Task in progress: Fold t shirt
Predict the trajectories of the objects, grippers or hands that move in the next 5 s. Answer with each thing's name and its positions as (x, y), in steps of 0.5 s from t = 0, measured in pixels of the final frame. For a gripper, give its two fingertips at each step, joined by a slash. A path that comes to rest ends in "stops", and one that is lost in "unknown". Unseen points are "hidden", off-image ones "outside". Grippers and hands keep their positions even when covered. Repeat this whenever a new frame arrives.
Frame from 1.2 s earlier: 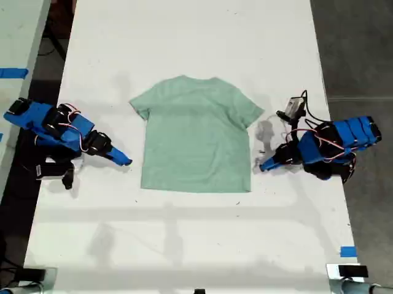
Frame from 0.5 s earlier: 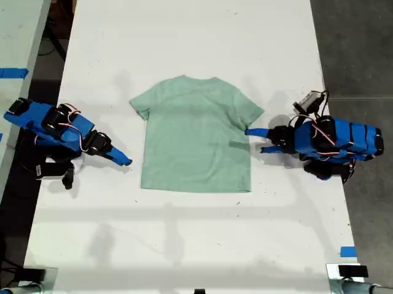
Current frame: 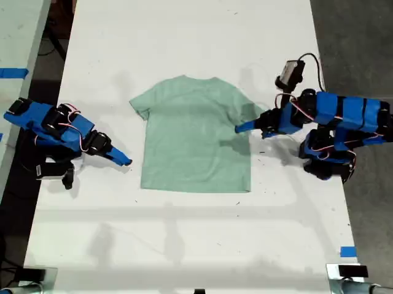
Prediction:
robot's right gripper: (262, 135)/(241, 129) (278, 109)/(270, 106) (270, 107)/(254, 99) (262, 114)/(252, 109) (259, 105)/(258, 104) (215, 102)/(214, 102) (211, 116)/(194, 116) (256, 131)/(244, 128) (261, 163)/(260, 163) (262, 163)/(260, 166) (262, 163)/(261, 166)

